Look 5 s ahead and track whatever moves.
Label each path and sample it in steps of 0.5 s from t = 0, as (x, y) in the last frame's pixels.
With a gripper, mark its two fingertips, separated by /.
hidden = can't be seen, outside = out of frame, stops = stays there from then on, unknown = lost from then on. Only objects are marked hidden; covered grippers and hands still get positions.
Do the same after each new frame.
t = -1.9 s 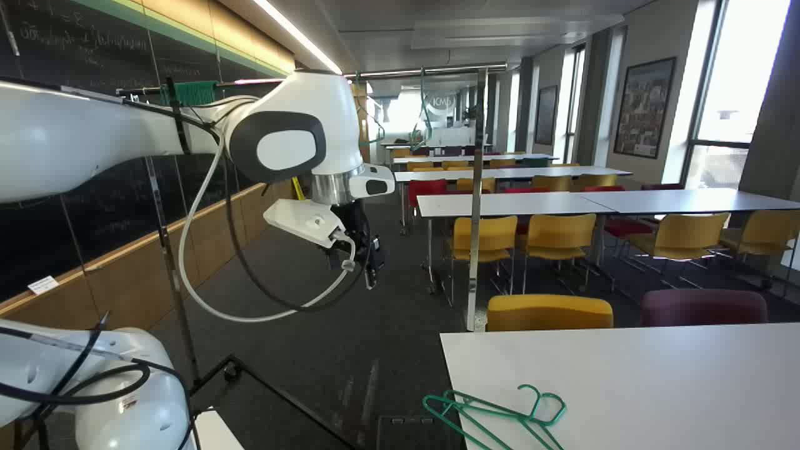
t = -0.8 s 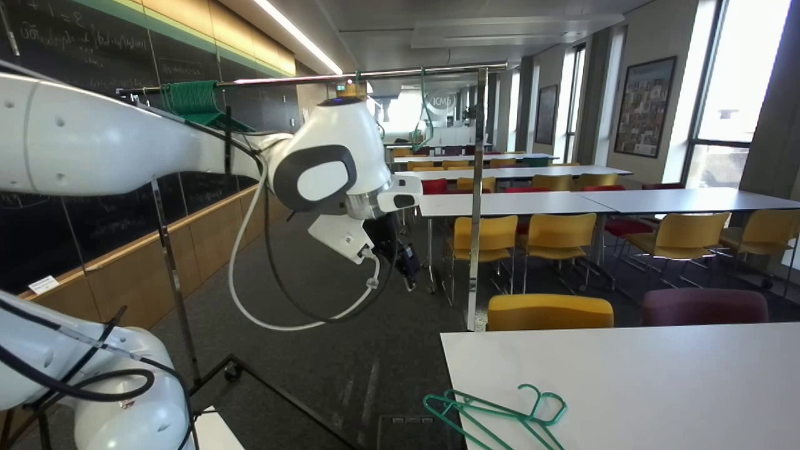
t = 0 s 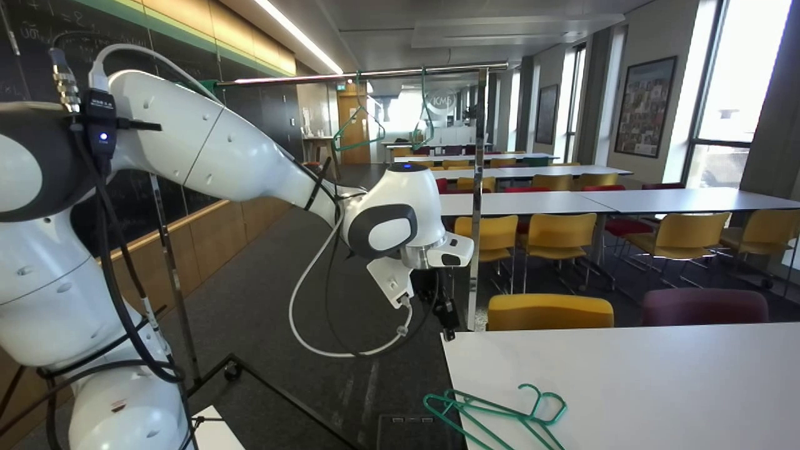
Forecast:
gripper: (451, 339)/(430, 315) (451, 341)/(432, 316) (470, 349)/(463, 320) (505, 373)/(508, 345) (527, 398)/(535, 372) (523, 408)/(536, 387) (526, 406)/(538, 384) (528, 433)/(543, 412) outside/(544, 443) outside outside

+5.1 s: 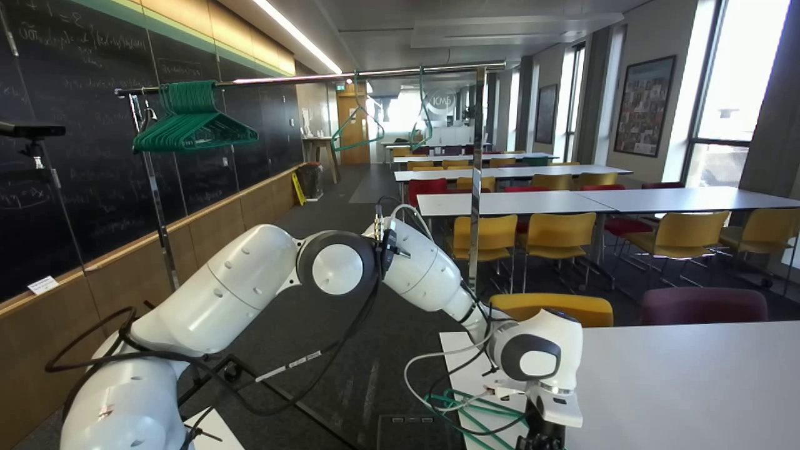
gripper: outside outside outside outside outside outside (504, 448)/(523, 430) (487, 444)/(503, 423) outside/(489, 429) outside/(487, 431) outside/(483, 440)

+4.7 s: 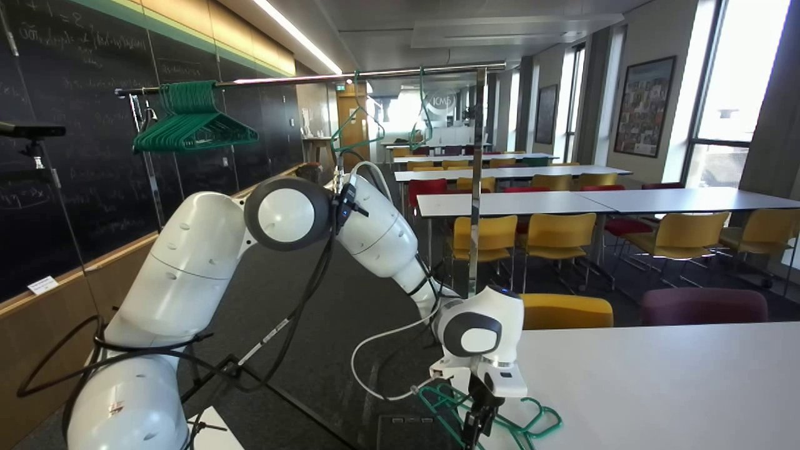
green plastic hanger: (499, 434) (499, 434) (499, 434) (496, 435) (488, 436) (485, 435) (485, 434) (497, 440) (511, 444) stops
gripper: outside/(485, 435) outside/(482, 443) outside outside outside outside outside outside outside outside outside

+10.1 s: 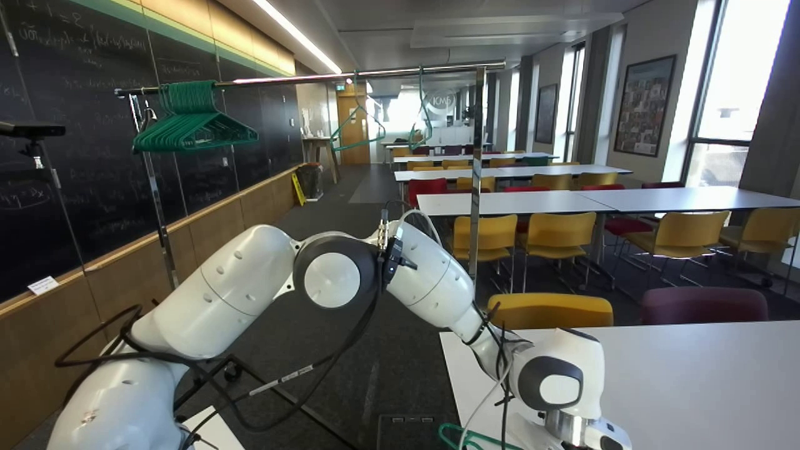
green plastic hanger: hidden hidden hidden (550, 447) (546, 446) (537, 443) (531, 419) (529, 390) (528, 346) (523, 293) (501, 253)
gripper: outside outside outside outside outside outside (528, 443)/(529, 439) (532, 417)/(533, 413) (528, 381)/(530, 377) (527, 316)/(528, 312) (499, 278)/(500, 275)

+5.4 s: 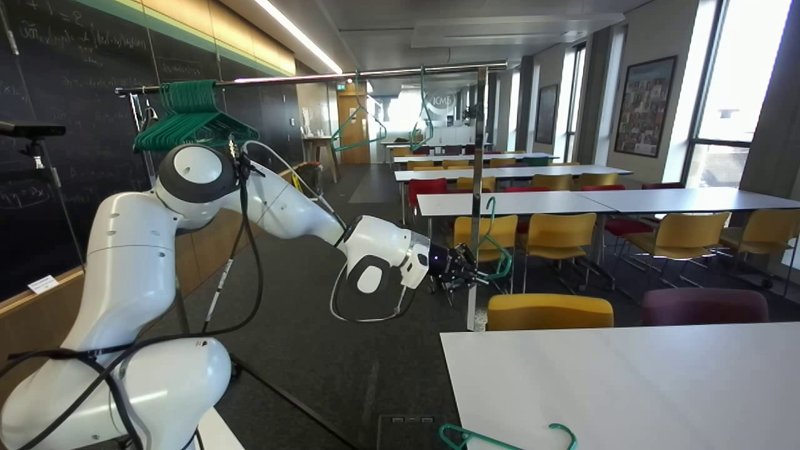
green plastic hanger: (488, 250) (491, 241) (490, 229) (482, 212) (480, 207) (481, 184) (478, 149) (471, 127) (464, 106) (459, 100) (458, 99)
gripper: (487, 280)/(488, 276) (491, 273)/(492, 269) (497, 261)/(498, 258) (487, 239)/(488, 235) (486, 239)/(487, 235) (489, 208)/(489, 204) (506, 163)/(505, 159) (496, 134)/(496, 130) (482, 124)/(481, 120) (474, 122)/(474, 119) (478, 117)/(477, 113)

